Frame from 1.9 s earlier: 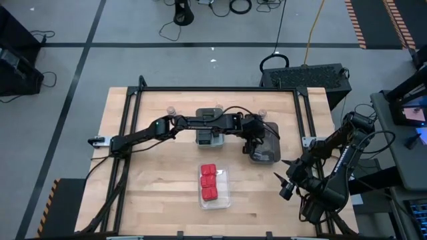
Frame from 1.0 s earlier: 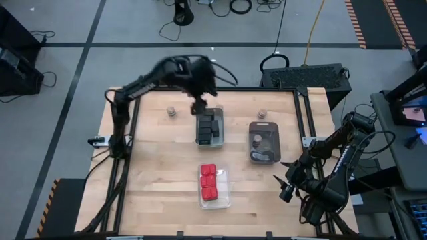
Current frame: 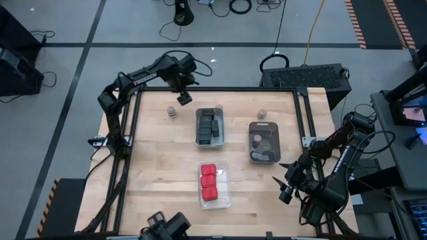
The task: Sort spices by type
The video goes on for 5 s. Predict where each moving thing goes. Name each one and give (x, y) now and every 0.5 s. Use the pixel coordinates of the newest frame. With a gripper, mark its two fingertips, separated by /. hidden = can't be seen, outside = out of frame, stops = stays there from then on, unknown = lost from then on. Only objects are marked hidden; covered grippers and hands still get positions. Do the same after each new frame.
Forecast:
small clear spice jar: (171, 112) (171, 112) (171, 112) hidden hidden (204, 114) (228, 127) (249, 147) (260, 149) (264, 139) (264, 140)
robot's left gripper: (179, 91)/(184, 100) (166, 104)/(173, 112) (166, 107)/(172, 115) (168, 109)/(172, 114) (170, 105)/(173, 110) (192, 108)/(195, 114) (225, 120)/(225, 128) (248, 143)/(246, 151) (259, 142)/(257, 151) (264, 134)/(263, 142) (259, 143)/(258, 151)
robot's right gripper: (273, 175)/(279, 164) (273, 176)/(279, 164) (272, 176)/(279, 165) (272, 176)/(279, 164) (272, 176)/(279, 165) (272, 176)/(279, 164) (272, 176)/(279, 164) (273, 168)/(280, 157) (270, 161)/(278, 151) (280, 152)/(286, 141) (283, 143)/(290, 132)

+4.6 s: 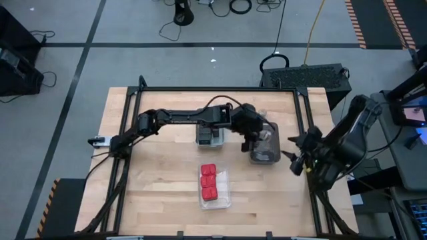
small clear spice jar: (265, 136) (264, 141) (262, 147) (263, 149) (265, 152) stops
robot's left gripper: (263, 131)/(263, 140) (259, 147)/(259, 155) (259, 142)/(259, 149) (255, 144)/(255, 151) (255, 142)/(254, 152) (255, 141)/(254, 152) (255, 128)/(254, 140) (218, 88)/(219, 99) (200, 83)/(203, 91) (187, 89)/(189, 98) (184, 102)/(186, 112)
robot's right gripper: (282, 150)/(288, 139) (283, 143)/(289, 132) (282, 141)/(288, 131) (281, 142)/(287, 131) (280, 142)/(287, 132) (280, 142)/(287, 132) (280, 144)/(287, 133) (278, 144)/(285, 134) (276, 124)/(286, 117) (263, 104)/(272, 98) (256, 114)/(265, 108)

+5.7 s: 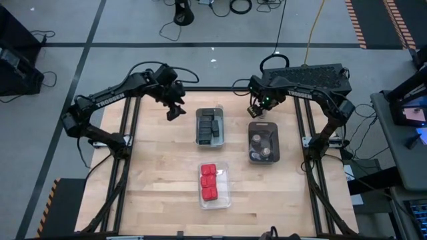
small clear spice jar: (262, 115) (262, 115) (262, 115) (262, 115) hidden hidden hidden (267, 142) stops
robot's left gripper: (184, 104)/(185, 113) (185, 103)/(187, 113) (187, 105)/(188, 115) (188, 105)/(188, 114) (189, 104)/(190, 113) (190, 102)/(191, 112) (190, 102)/(191, 112) (190, 102)/(191, 112) (190, 102)/(191, 112) (190, 102)/(191, 112) (195, 95)/(197, 105)
robot's right gripper: (259, 113)/(267, 108) (258, 115)/(266, 110) (260, 115)/(264, 112) (261, 116)/(266, 113) (261, 113)/(265, 110) (262, 130)/(266, 125) (266, 138)/(270, 134) (265, 141)/(269, 137) (265, 142)/(270, 138) (264, 143)/(271, 137) (259, 136)/(264, 130)

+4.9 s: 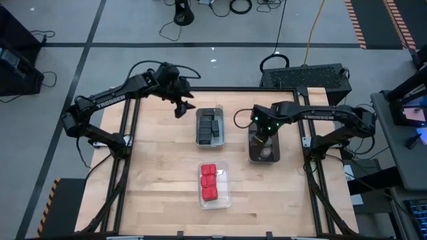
gray-blue bin with black spice tins: (209, 128) (209, 128) (209, 128) (209, 128) (209, 129) (208, 130) (208, 130) (208, 132) (206, 135) stops
robot's left gripper: (193, 98)/(195, 108) (209, 95)/(212, 104) (219, 88)/(224, 96) (219, 94)/(224, 102) (218, 99)/(224, 106) (217, 99)/(221, 107) (212, 101)/(217, 109) (214, 101)/(217, 110) (212, 105)/(213, 114) (215, 103)/(216, 112) (217, 103)/(217, 112)
robot's right gripper: (260, 139)/(266, 133) (255, 122)/(261, 116) (259, 119)/(264, 111) (270, 113)/(277, 105) (275, 111)/(282, 104) (276, 112)/(283, 104) (275, 111)/(282, 104) (275, 112)/(282, 105) (273, 115)/(279, 107) stops

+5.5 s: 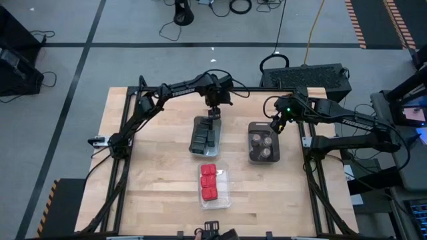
small clear spice jar: hidden hidden hidden hidden hidden (246, 138) (258, 151) (257, 150) (255, 150) stops
robot's left gripper: (215, 104)/(216, 113) (215, 105)/(216, 114) (215, 105)/(216, 111) (217, 102)/(218, 108) (228, 104)/(228, 111) (249, 134)/(246, 142) (260, 146)/(258, 154) (258, 142)/(256, 150) (255, 144)/(253, 151) (256, 141)/(253, 152) (245, 128)/(242, 141)

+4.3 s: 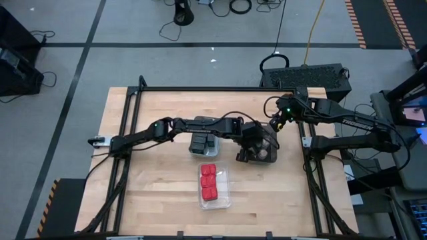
robot's left gripper: (256, 142)/(254, 152) (254, 133)/(251, 145) (219, 115)/(217, 128) (193, 86)/(194, 100) (184, 117)/(185, 129) (184, 134)/(187, 143) (190, 139)/(193, 148) (192, 139)/(194, 149) (192, 136)/(194, 146) (197, 150)/(196, 161) (197, 153)/(195, 165)
robot's right gripper: (273, 115)/(280, 109) (273, 113)/(280, 107) (274, 111)/(282, 105) (271, 120)/(277, 114) (256, 137)/(261, 130) (250, 148)/(255, 140) (250, 147)/(255, 140) (250, 147)/(255, 140) (248, 159)/(251, 151) (241, 180)/(242, 171) (235, 190)/(234, 185)

